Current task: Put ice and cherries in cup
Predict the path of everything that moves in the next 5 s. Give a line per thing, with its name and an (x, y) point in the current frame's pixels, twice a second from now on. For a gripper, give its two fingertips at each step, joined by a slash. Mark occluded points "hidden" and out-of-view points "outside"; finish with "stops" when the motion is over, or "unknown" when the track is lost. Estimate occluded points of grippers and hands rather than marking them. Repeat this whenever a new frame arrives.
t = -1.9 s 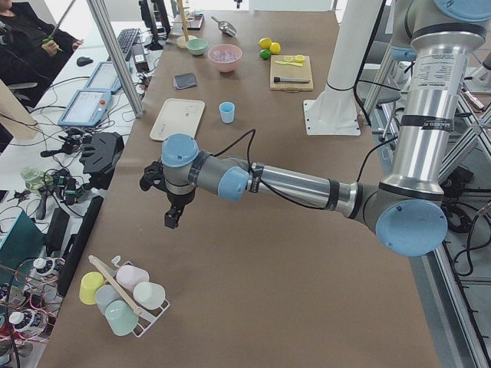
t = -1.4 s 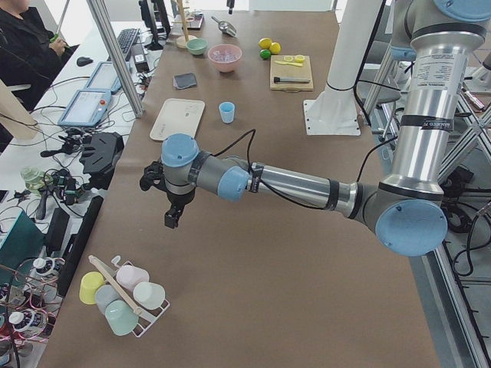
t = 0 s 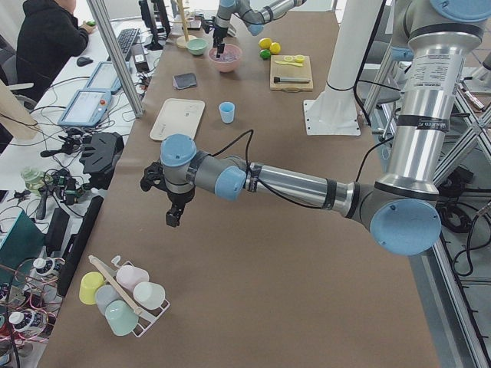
clear ice cube: (221, 58) (221, 58) (221, 58) (221, 58) (220, 57) (219, 55) (219, 52) (218, 71) (217, 89) (218, 99) (220, 102)
robot's right gripper: (217, 59)/(214, 50) (218, 61)/(215, 52) (220, 61)/(216, 51) (220, 62)/(216, 53) (219, 60)/(216, 54) (218, 59)/(217, 56) (218, 55)/(217, 52) (217, 62)/(217, 59) (216, 89)/(216, 86) (216, 104)/(216, 101) (220, 107)/(220, 103)

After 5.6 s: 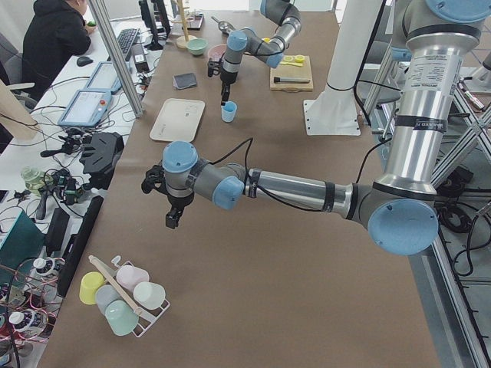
robot's right gripper: (222, 107)/(222, 99) (218, 78)/(216, 68) (220, 61)/(215, 52) (225, 56)/(219, 48) (225, 56)/(219, 47) (227, 60)/(221, 51) (227, 59)/(222, 51) (229, 59)/(222, 51) (229, 60)/(222, 52) (226, 59)/(224, 56) (225, 58)/(223, 55)

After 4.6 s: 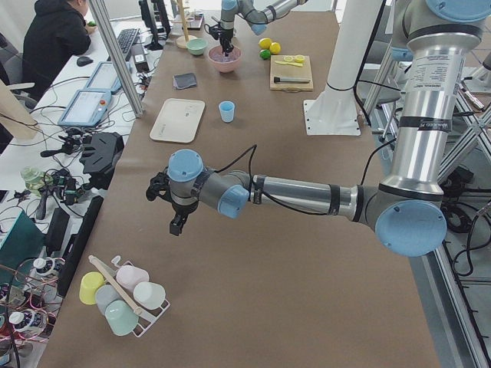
clear ice cube: (226, 55) (220, 56) (215, 59) (222, 78) (229, 97) (228, 102) (227, 106) hidden hidden hidden hidden
robot's right gripper: (226, 59)/(224, 56) (224, 57)/(222, 55) (215, 61)/(213, 59) (218, 84)/(218, 81) (227, 100)/(227, 97) (230, 104)/(229, 101) (227, 108)/(227, 105) (225, 108)/(224, 101) (225, 85)/(224, 76) (235, 61)/(230, 51) (230, 56)/(223, 47)

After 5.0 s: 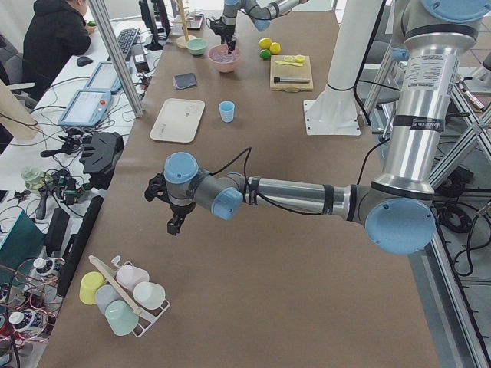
clear ice cube: (227, 61) (227, 61) (227, 61) (227, 61) (227, 61) (227, 61) (227, 61) (224, 59) (222, 58) (220, 57) (223, 75)
robot's right gripper: (229, 56)/(223, 47) (226, 59)/(220, 50) (228, 61)/(221, 52) (228, 62)/(222, 54) (227, 64)/(221, 56) (226, 64)/(222, 58) (226, 64)/(222, 59) (225, 63)/(223, 60) (224, 60)/(223, 58) (220, 59)/(218, 57) (219, 83)/(219, 81)

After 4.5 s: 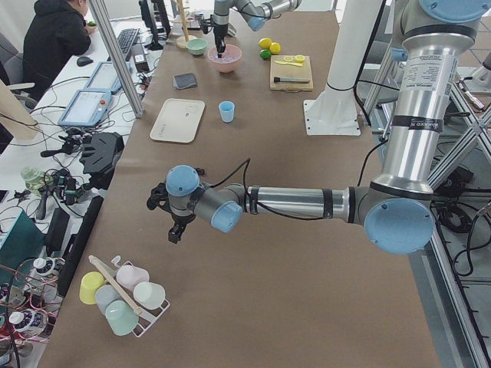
dark cherries: (199, 171) hidden hidden hidden hidden hidden (199, 171) (199, 171) (199, 171) (199, 171) (201, 154)
clear ice cube: (219, 57) (223, 74) (226, 92) hidden hidden hidden hidden hidden hidden hidden hidden
robot's left gripper: (178, 239)/(191, 217) (177, 237)/(190, 215) (178, 234)/(192, 214) (174, 233)/(189, 215) (176, 230)/(190, 211) (173, 202)/(185, 183) (190, 168)/(198, 152) (198, 171)/(205, 156) (197, 176)/(203, 162) (198, 176)/(202, 168) (199, 172)/(201, 169)
robot's right gripper: (220, 59)/(219, 57) (219, 83)/(218, 80) (226, 99)/(226, 96) (227, 104)/(227, 101) (229, 107)/(229, 102) (225, 98)/(225, 87) (229, 60)/(225, 52) (238, 43)/(232, 37) (247, 33)/(241, 28) (249, 29)/(243, 24) (249, 28)/(243, 24)

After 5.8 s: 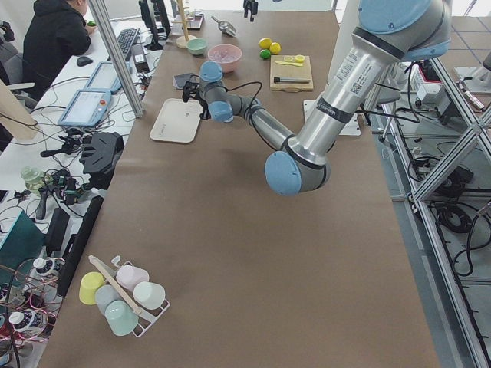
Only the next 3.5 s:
dark cherries: (205, 117) (216, 105) (224, 99) (226, 103) (228, 104) hidden hidden hidden
robot's left gripper: (205, 121)/(206, 118) (214, 103)/(215, 100) (227, 103)/(227, 100) (231, 105)/(232, 102) (230, 109)/(232, 101) (217, 115)/(219, 99) (189, 148)/(193, 130) (159, 219)/(170, 195)
robot's right gripper: (251, 25)/(245, 21) (249, 22)/(245, 17) (243, 16)/(240, 10) (243, 14)/(239, 8) stops

